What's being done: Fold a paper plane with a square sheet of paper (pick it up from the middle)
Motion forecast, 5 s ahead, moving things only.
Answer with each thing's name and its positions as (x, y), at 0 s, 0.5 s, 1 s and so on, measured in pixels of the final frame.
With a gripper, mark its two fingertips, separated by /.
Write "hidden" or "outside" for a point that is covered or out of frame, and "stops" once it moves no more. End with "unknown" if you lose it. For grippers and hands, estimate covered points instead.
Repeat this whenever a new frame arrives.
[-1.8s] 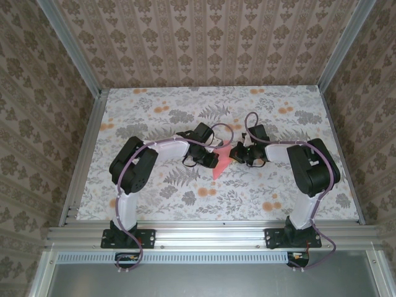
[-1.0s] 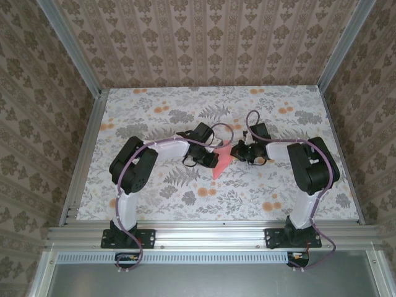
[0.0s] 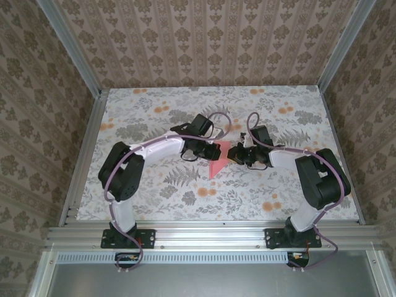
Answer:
pink folded paper: (219, 156) (219, 156) (219, 157) (217, 161) (218, 164) (218, 166) stops
robot's left gripper: (218, 157)/(218, 157) (212, 161)/(212, 161) (212, 162)/(212, 162) (210, 155)/(212, 156) (212, 163)/(215, 164) (212, 168)/(216, 169) (211, 170)/(214, 170) (210, 162)/(215, 163) (214, 171)/(214, 171) (211, 173)/(211, 173) (211, 172)/(211, 172)
robot's right gripper: (226, 157)/(227, 157) (220, 159)/(221, 160) (217, 166)/(217, 166) (218, 175)/(218, 175) (217, 170)/(218, 170) (219, 173)/(219, 174) (219, 173)/(220, 174) (218, 172)/(219, 172) (220, 172)/(221, 172) (221, 173)/(222, 173) (218, 177)/(219, 178)

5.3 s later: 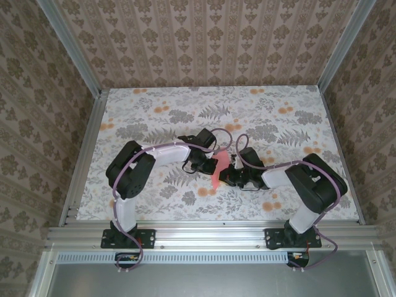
robot's right gripper: (217, 179)/(218, 179) (215, 182)/(216, 182) (216, 184)/(217, 184) (215, 186)/(215, 187) (213, 187)/(214, 187) (221, 171)/(221, 171) (221, 164)/(221, 164) (223, 165)/(223, 165) (224, 161)/(225, 162) (228, 157)/(228, 158) (227, 158)/(228, 159)

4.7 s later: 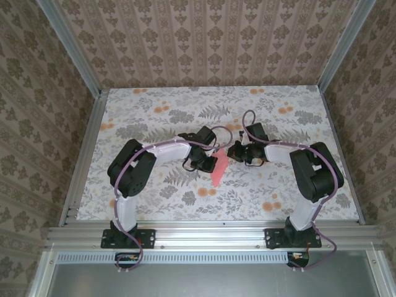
robot's left gripper: (210, 170)/(210, 170) (210, 171)/(211, 171) (211, 172)/(211, 172) (211, 172)/(211, 172) (211, 172)/(211, 172) (211, 172)/(211, 172) (211, 172)/(211, 172) (211, 172)/(211, 172) (206, 165)/(211, 167) (205, 164)/(215, 168) (214, 176)/(222, 181)
robot's right gripper: (227, 155)/(228, 156) (227, 159)/(229, 160) (228, 158)/(232, 160) (225, 161)/(229, 163) (225, 160)/(229, 163) (225, 160)/(229, 163) (226, 159)/(230, 161) (224, 159)/(226, 161) (223, 163)/(224, 163) (226, 165)/(226, 165) (226, 167)/(226, 167)

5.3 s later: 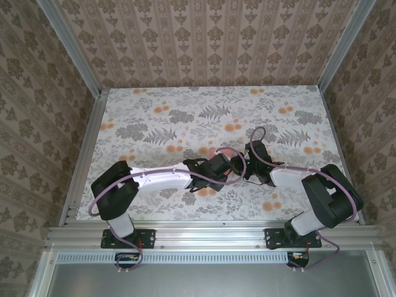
robot's left gripper: (213, 174)/(221, 179) (213, 173)/(219, 177) (212, 173)/(219, 177) (211, 172)/(219, 177) (209, 173)/(216, 178) (211, 173)/(215, 176) (206, 174)/(216, 181) (196, 170)/(206, 174) (203, 176)/(212, 180) (203, 174)/(211, 179) (207, 174)/(213, 179)
robot's right gripper: (227, 165)/(227, 165) (227, 166)/(227, 166) (227, 167)/(227, 167) (226, 167)/(226, 167) (225, 165)/(225, 165) (225, 165)/(226, 165) (224, 164)/(224, 164) (219, 170)/(219, 171) (221, 162)/(221, 163) (220, 166)/(220, 166) (220, 166)/(220, 167)

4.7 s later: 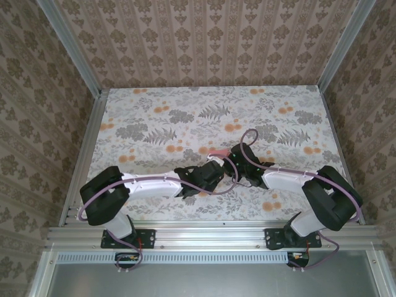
pink folded paper: (217, 165) (217, 166) (216, 165) (215, 164) (214, 165) (213, 166) (213, 166) (210, 165) (210, 165) stops
robot's left gripper: (206, 174)/(214, 179) (207, 175)/(212, 178) (209, 176)/(210, 176) (202, 178)/(209, 182) (205, 178)/(208, 180) (207, 179)/(207, 179) (203, 179)/(203, 179) (203, 176)/(203, 176) (204, 176)/(204, 176) stops
robot's right gripper: (220, 165)/(220, 165) (220, 167)/(220, 167) (219, 165)/(221, 167) (218, 161)/(219, 162) (216, 161)/(217, 162) (216, 161)/(217, 162) (219, 155)/(224, 159) (213, 158)/(215, 159) (207, 161)/(209, 162) stops

